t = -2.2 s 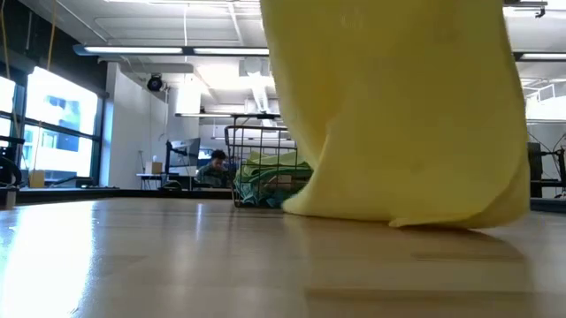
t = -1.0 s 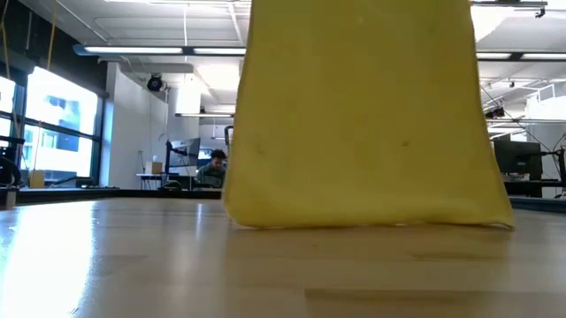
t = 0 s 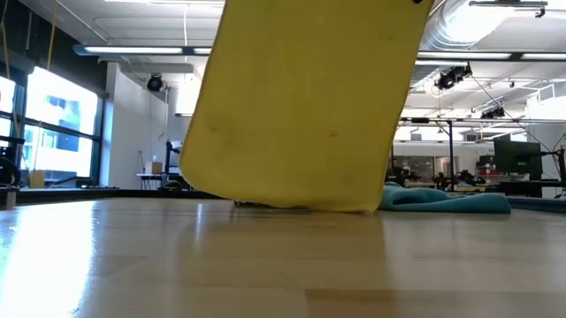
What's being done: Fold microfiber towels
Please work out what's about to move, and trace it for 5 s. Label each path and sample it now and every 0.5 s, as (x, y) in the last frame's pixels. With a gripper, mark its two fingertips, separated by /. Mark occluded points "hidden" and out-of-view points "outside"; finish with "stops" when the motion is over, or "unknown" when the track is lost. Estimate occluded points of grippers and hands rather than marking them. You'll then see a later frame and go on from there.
yellow microfiber towel: (302, 88) (338, 71) (322, 78) (327, 79) (345, 94) (388, 111) (398, 122) (394, 163) (398, 187) (389, 201) (387, 207)
robot's left gripper: outside outside outside outside outside outside outside (280, 80)/(280, 80) (296, 132)/(296, 132) (277, 162)/(277, 162) (272, 174)/(272, 174)
robot's right gripper: (415, 2)/(415, 2) outside outside outside outside outside outside outside (492, 123)/(492, 123) (484, 163)/(484, 163) (460, 164)/(453, 163)

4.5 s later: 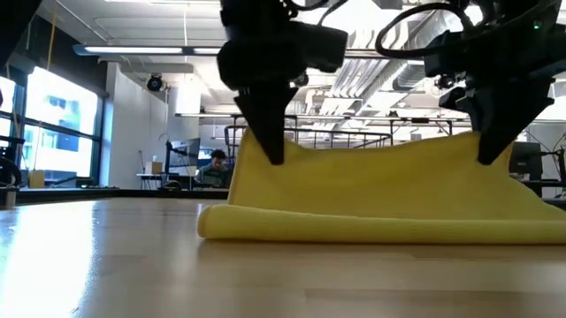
yellow microfiber towel: (389, 201) (387, 207) (384, 213) (382, 215) (380, 217) (385, 218) (403, 220) (406, 221) (409, 221) (414, 222) (440, 219)
robot's left gripper: (277, 162)/(277, 162) (272, 174)/(272, 174) (270, 172)/(271, 174) (246, 164)/(247, 169) (234, 171)/(233, 173) (244, 228)/(241, 233) (270, 236)/(272, 239) (269, 238)/(272, 240) (278, 237)/(283, 238) (281, 236)/(288, 237) (284, 185)/(292, 179)
robot's right gripper: (484, 163)/(484, 163) (460, 164)/(453, 163) (443, 160)/(437, 161) (442, 156)/(440, 160) (473, 149)/(476, 157) outside (549, 226)/outside (556, 218)/outside (494, 214)/(514, 227) (500, 224)/(502, 226) (546, 225)/(546, 225)

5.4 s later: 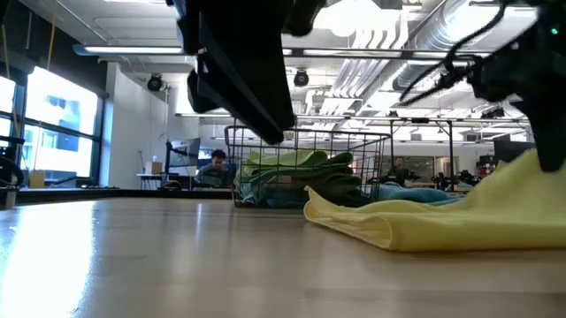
yellow microfiber towel: (469, 215) (460, 206) (439, 208) (424, 211) (423, 214) (423, 216) (421, 212) stops
robot's left gripper: (281, 143)/(289, 132) (245, 127)/(252, 109) (202, 115)/(204, 91) (179, 105)/(181, 78) (183, 105)/(183, 79) (190, 106)/(191, 80) (188, 107)/(189, 82) (172, 106)/(170, 80) (172, 106)/(170, 81) (172, 106)/(170, 80) (189, 106)/(190, 83)
robot's right gripper: (555, 174)/(555, 174) (434, 148)/(434, 148) (371, 184)/(371, 184) (342, 183)/(355, 188) (357, 120)/(378, 130) (421, 177)/(437, 176) (402, 186)/(419, 188) (375, 137)/(390, 161) (363, 113)/(376, 132) (383, 162)/(397, 177) (355, 135)/(369, 153)

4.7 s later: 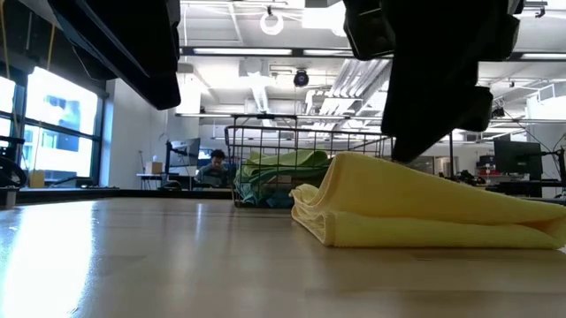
yellow microfiber towel: (417, 209) (417, 209) (417, 212) (409, 212) (388, 208) (367, 205) (371, 206) (373, 219) (373, 219) (375, 221) (377, 222)
robot's left gripper: (173, 106)/(170, 80) (235, 99)/(237, 86) (350, 141)/(356, 142) (332, 207)/(335, 211) (336, 220)/(345, 220) (349, 164)/(359, 161) (312, 179)/(317, 180) (348, 138)/(361, 124) (330, 149)/(339, 142) (310, 166)/(317, 166) (284, 201)/(286, 205)
robot's right gripper: (385, 138)/(396, 161) (379, 152)/(399, 166) (447, 193)/(473, 203) (473, 234)/(493, 234) (413, 208)/(421, 199) (436, 125)/(449, 130) (464, 168)/(484, 177) (519, 184)/(537, 190) (422, 166)/(444, 179) (484, 182)/(501, 189) (506, 199)/(533, 210)

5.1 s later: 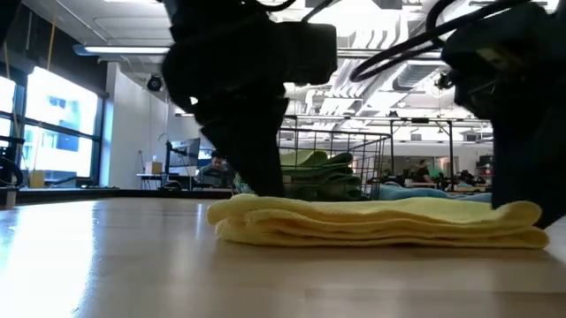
yellow microfiber towel: (378, 223) (376, 223) (383, 227) (385, 226) (385, 226) (388, 226) (393, 224) (379, 211) (341, 166) (296, 115) (259, 96)
robot's left gripper: (280, 208)/(282, 211) (263, 232)/(264, 235) (266, 235)/(270, 236) (267, 234)/(273, 235) (268, 234)/(276, 234) (279, 230)/(287, 230) (285, 228)/(295, 226) (309, 181)/(321, 174) (314, 36)/(322, 25) outside outside
robot's right gripper: (499, 212)/(528, 226) (492, 222)/(529, 250) (488, 221)/(523, 249) (471, 214)/(506, 242) (435, 204)/(471, 235) (428, 203)/(464, 245) (433, 212)/(451, 233) (415, 183)/(415, 184) (343, 102)/(343, 102) (295, 63)/(295, 63) (267, 39)/(267, 39)

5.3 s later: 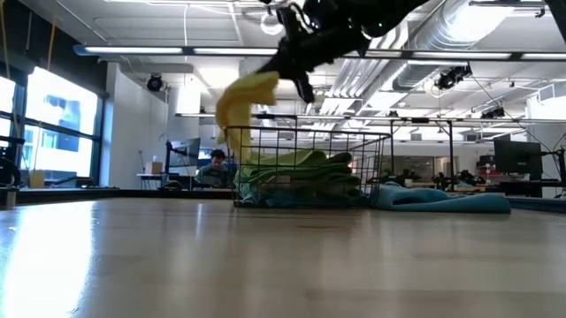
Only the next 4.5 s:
yellow microfiber towel: (243, 113) (281, 152) (284, 152) (284, 152) (285, 152) (286, 152) stops
teal microfiber towel: (438, 201) (438, 201) (438, 201) (439, 201) (440, 201) (440, 201) (467, 206) (477, 210) (478, 211) (483, 222)
robot's left gripper: (272, 3)/outside (257, 1)/outside (257, 3)/outside (253, 14)/(258, 12) (251, 26)/(256, 25) (252, 31)/(258, 28) (256, 29)/(262, 25) outside outside outside
robot's right gripper: (254, 71)/(254, 71) (310, 139)/(310, 139) (317, 141)/(319, 143) (359, 113)/(366, 118) (406, 172)/(414, 174) (434, 213)/(439, 215) (465, 202)/(465, 212) (492, 136)/(471, 159) (435, 182)/(439, 188) (471, 229)/(471, 234)

